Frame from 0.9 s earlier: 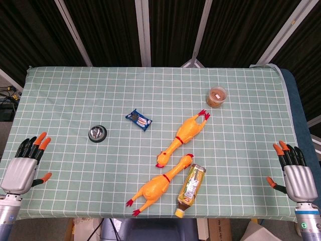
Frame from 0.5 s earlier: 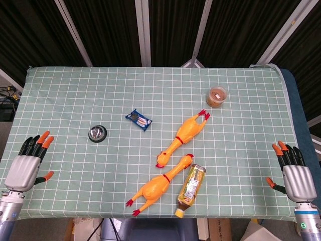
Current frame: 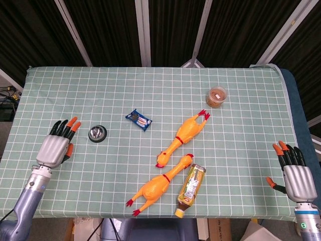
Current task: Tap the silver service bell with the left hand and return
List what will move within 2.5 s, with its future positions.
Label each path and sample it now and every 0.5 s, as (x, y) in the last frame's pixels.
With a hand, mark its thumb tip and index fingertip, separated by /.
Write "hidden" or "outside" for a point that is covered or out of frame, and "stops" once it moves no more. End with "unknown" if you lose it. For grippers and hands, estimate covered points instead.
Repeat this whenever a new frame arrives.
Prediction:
left robot hand: (72, 145)/(80, 123) (90, 141)/(97, 120) (90, 143)/(98, 124) (84, 145)/(91, 123) (60, 160)/(60, 129) (46, 169)/(42, 133)

